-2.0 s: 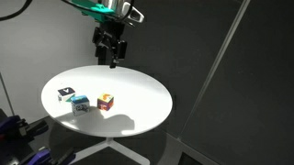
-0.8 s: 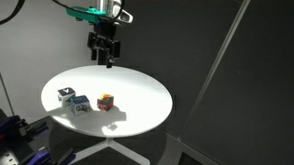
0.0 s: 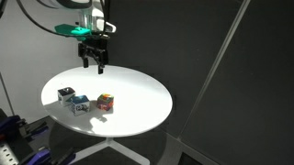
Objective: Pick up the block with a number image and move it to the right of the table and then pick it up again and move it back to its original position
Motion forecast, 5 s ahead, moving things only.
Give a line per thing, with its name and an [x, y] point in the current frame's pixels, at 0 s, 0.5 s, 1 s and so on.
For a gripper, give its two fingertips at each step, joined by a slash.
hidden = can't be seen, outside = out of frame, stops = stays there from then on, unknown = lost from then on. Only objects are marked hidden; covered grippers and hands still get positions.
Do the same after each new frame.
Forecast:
gripper: [100, 74]/[86, 68] [91, 78]/[79, 72] [85, 84]/[77, 78] [82, 90]/[76, 84] [82, 90]/[76, 84] [83, 94]/[77, 87] [82, 97]/[75, 90] [81, 99]/[75, 92] [83, 101]/[77, 94] [83, 102]/[77, 95] [83, 104]/[77, 98]

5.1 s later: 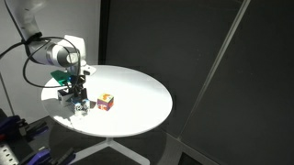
blue and white patterned block: [81, 106] [82, 106] [81, 105] [80, 105] [80, 103] [82, 102] [84, 98] [85, 94] [89, 93] [99, 96] [106, 101]
gripper: [83, 104]/[77, 98] [83, 105]/[78, 99] [82, 104]/[80, 101] [79, 103]/[78, 102] [80, 99]/[78, 99] [82, 98]/[80, 97] [85, 94]/[83, 94] [85, 89]/[83, 89] [89, 89]/[87, 89] [98, 92]/[96, 91] [108, 96]/[106, 96]

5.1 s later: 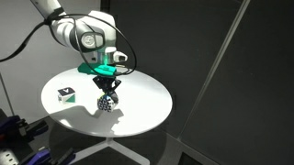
blue and white patterned block: [107, 102] [111, 108] [112, 112] [112, 118] [113, 123] stops
gripper: [109, 97]/[107, 97] [113, 104]/[111, 103] [113, 108]/[111, 107] [116, 109]/[108, 107] [120, 108]/[104, 104] [120, 107]/[105, 103] [118, 104]/[105, 99] [116, 105]/[104, 99] [120, 103]/[106, 99] [121, 102]/[106, 100] [122, 107]/[105, 106]

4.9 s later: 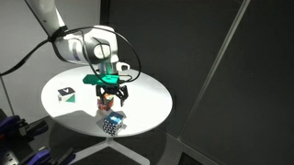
blue and white patterned block: [113, 123] [113, 123] [113, 123] [113, 123] [113, 123] [113, 123] [116, 125] [116, 125] [113, 124] [105, 121] [96, 117]
gripper: [122, 106]/[105, 105] [123, 112]/[106, 110] [122, 113]/[106, 112] [122, 113]/[106, 112] [123, 114]/[107, 113] [124, 115]/[108, 114] [122, 117]/[112, 116] [118, 117]/[117, 117] [115, 116]/[115, 116] [110, 113]/[109, 113] [100, 109]/[99, 109]

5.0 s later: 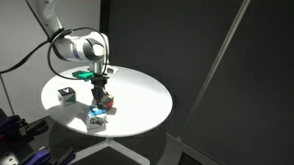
blue and white patterned block: [96, 117] [86, 112] [83, 104] [82, 100] [82, 100] [85, 103] stops
gripper: [100, 109]/[99, 109] [90, 104]/[90, 104] [88, 97]/[88, 97] [86, 93]/[87, 93] [87, 94]/[87, 94] [87, 97]/[88, 95] [86, 96]/[88, 92] [88, 95]/[84, 91] [85, 92]/[78, 87] [82, 86]/[75, 81] [80, 83]/[72, 76]

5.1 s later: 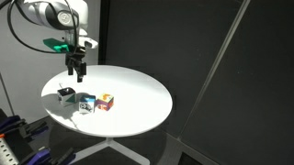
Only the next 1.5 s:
gripper: [79, 82]/[71, 76] [76, 80]/[67, 73] stops

